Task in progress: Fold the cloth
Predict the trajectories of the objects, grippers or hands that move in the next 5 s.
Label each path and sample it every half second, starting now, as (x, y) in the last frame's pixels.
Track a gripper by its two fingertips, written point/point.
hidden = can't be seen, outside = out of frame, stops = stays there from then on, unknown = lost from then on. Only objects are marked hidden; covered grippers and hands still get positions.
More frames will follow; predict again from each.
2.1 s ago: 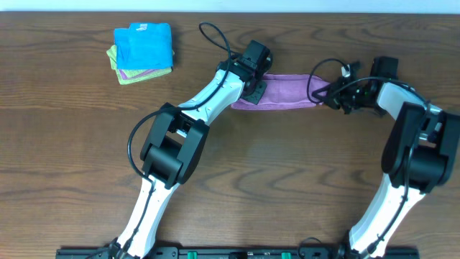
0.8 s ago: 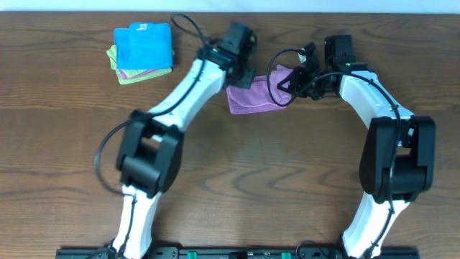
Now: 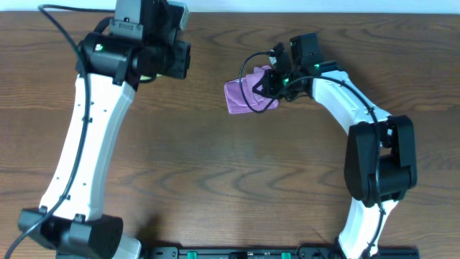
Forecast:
robot's left gripper: (186, 52)/(186, 52) (191, 61)/(192, 61) (190, 62)/(191, 62) (190, 63)/(191, 63) (189, 68)/(190, 68) (192, 79)/(197, 81) (196, 84)/(222, 94) (216, 90)/(239, 92) (213, 108)/(231, 106) (215, 100)/(233, 100) (222, 101)/(239, 98)
robot's right gripper: (254, 90)/(254, 90) (250, 88)/(250, 88) (248, 89)/(248, 89) (228, 92)/(252, 93) (221, 81)/(245, 85) (227, 78)/(255, 84) (298, 64)/(335, 70) (343, 74)/(387, 79) (369, 98)/(417, 106) (352, 162)/(396, 170) (351, 161)/(395, 169)

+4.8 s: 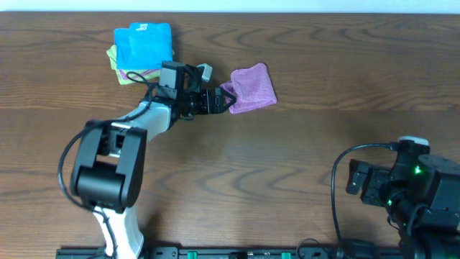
purple cloth: (250, 89) (251, 89) (262, 88) (261, 84) (260, 83) (260, 83) (260, 83) (261, 83) (262, 82) (259, 85) (258, 93)
robot's left gripper: (219, 103)/(237, 101) (231, 99)/(246, 96) (243, 105)/(254, 102) (245, 103)/(245, 103) (247, 82)/(248, 81) (236, 94)/(253, 89) (236, 96)/(252, 93) (240, 102)/(253, 98) (263, 106)/(264, 106) (251, 103)/(252, 103) (250, 124)/(250, 124)

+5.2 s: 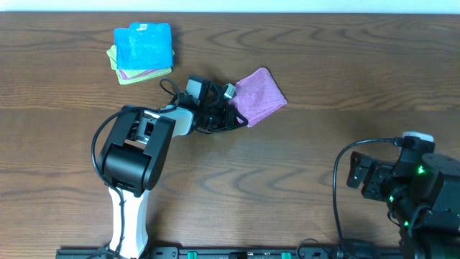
purple cloth: (259, 97) (260, 97) (260, 97) (260, 95) (251, 88) (218, 72) (195, 49) (177, 30) (140, 27) (149, 37) (147, 25)
robot's left gripper: (248, 124)/(250, 124) (238, 115)/(253, 113) (238, 109)/(256, 106) (246, 109)/(247, 109) (244, 95)/(244, 95) (220, 68)/(220, 68) (192, 57)/(192, 57) (179, 26)/(180, 27) (143, 22)/(144, 22) (154, 30)/(155, 30) (149, 9)/(150, 9)

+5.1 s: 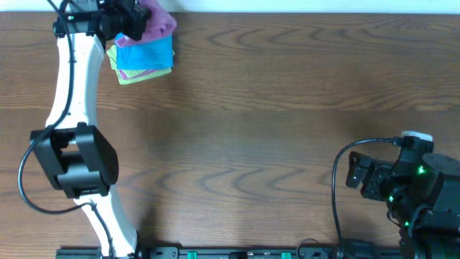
purple cloth: (147, 23) (147, 31) (147, 34) (146, 37) stops
robot's left gripper: (151, 16)/(152, 16) (150, 22)/(151, 23) (135, 36)/(137, 37) (117, 39)/(145, 44) (103, 38)/(133, 39) (101, 52)/(134, 53) (110, 111)/(147, 121) (115, 164)/(155, 176) (113, 165)/(153, 176) (73, 121)/(130, 141) (56, 121)/(110, 121)

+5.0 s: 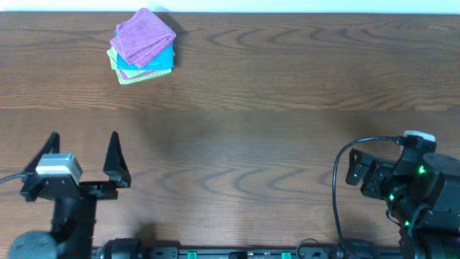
robot's left gripper: (56, 121)/(110, 121) (76, 151)/(112, 138) (91, 152)/(130, 145) (98, 150)/(136, 144) stops
robot's right gripper: (352, 150)/(395, 161) (352, 150)/(395, 161) (352, 150)/(395, 161) (352, 150)/(395, 161) (352, 150)/(395, 161) (352, 150)/(395, 161) (352, 150)/(395, 161) (352, 150)/(395, 161) (368, 176)/(416, 187) (369, 169)/(413, 183) (355, 154)/(392, 168)

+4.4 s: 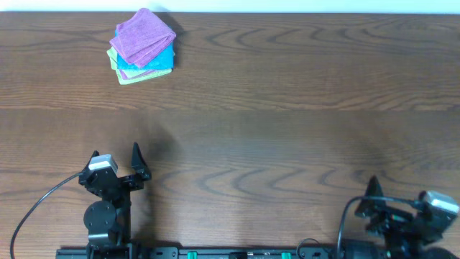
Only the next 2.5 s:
robot's right gripper: (373, 175)/(420, 189) (356, 154)/(394, 168) (348, 157)/(383, 170) stops

